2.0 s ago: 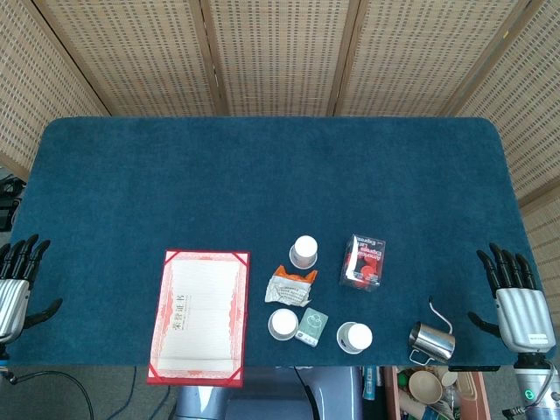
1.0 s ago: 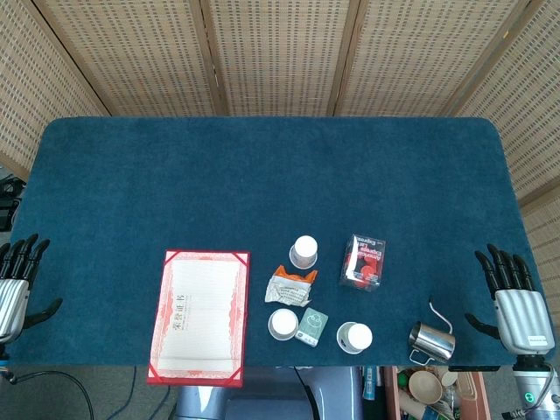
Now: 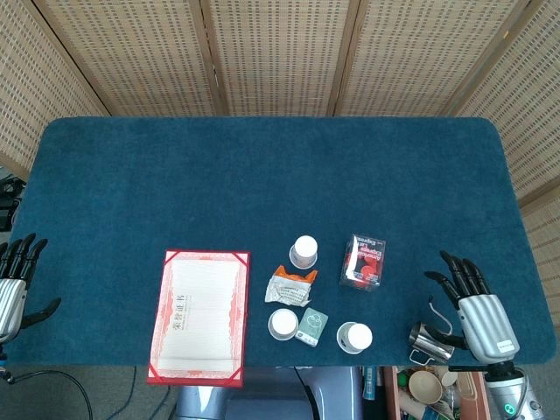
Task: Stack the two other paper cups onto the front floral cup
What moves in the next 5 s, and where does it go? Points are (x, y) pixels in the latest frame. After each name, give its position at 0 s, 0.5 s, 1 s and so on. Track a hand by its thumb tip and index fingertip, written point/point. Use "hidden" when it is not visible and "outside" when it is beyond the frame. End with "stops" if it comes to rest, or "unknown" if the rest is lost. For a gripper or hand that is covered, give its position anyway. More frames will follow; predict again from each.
white paper cup: (354, 338) (354, 338) (354, 338) (354, 338) (354, 338) (354, 338) (354, 338) (355, 335) (361, 311) (348, 293) (313, 302)
right robot hand: (425, 326)/(425, 273) (385, 345)/(375, 291) (363, 354)/(351, 303) (358, 355)/(345, 311) (361, 354)/(352, 314) (362, 354)/(353, 316) (361, 353)/(354, 319) (361, 352)/(355, 320) (366, 328)/(362, 297) (355, 311)/(349, 281) (321, 320)/(313, 289)

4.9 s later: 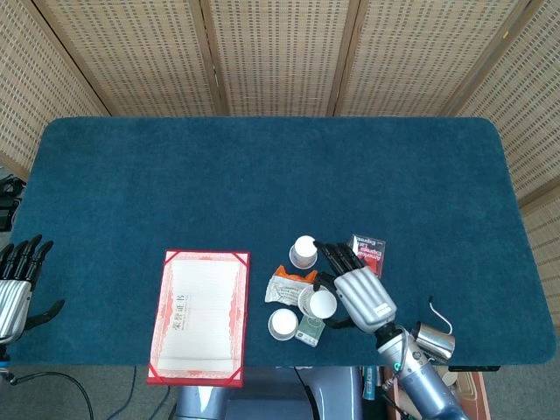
white paper cup: (317, 302) (300, 300) (291, 313) (289, 317) (285, 324) stops
right robot hand: (325, 320)/(316, 290) (307, 318)/(299, 288) (296, 332)/(288, 301) (295, 334)/(287, 304) (292, 340)/(283, 310) (295, 334)/(279, 287) (306, 308)/(293, 259) (310, 287)/(297, 239) (309, 274)/(295, 231) (306, 271)/(294, 230) (304, 268)/(296, 233)

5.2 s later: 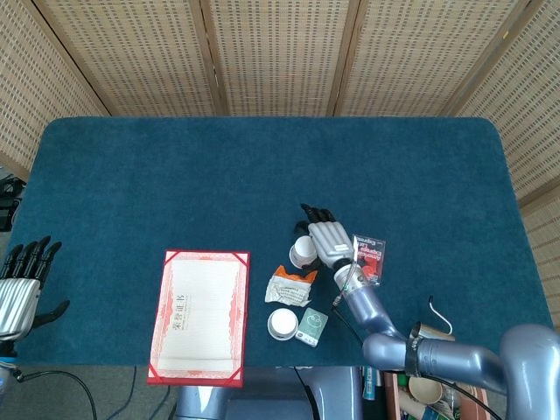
white paper cup: (304, 252) (304, 256) (294, 255) (296, 270) (304, 292) (308, 311) (301, 321) (293, 323) (287, 325) (283, 323) (283, 323)
right robot hand: (303, 267)/(297, 234) (304, 269)/(299, 242) (290, 271)/(290, 243) (297, 288)/(292, 260) (305, 312)/(299, 283) (309, 329)/(302, 300) (302, 339)/(294, 311) (293, 341)/(283, 313) (289, 343)/(276, 312) (285, 336)/(269, 294) (315, 321)/(302, 275)

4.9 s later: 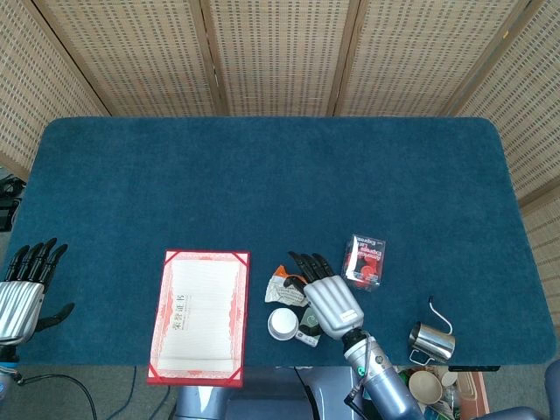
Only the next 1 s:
left robot hand: (74, 304)/(66, 244) (78, 304)/(73, 245) (81, 304)/(78, 247)
right robot hand: (299, 327)/(284, 285) (376, 298)/(374, 234) (449, 313)/(456, 251)

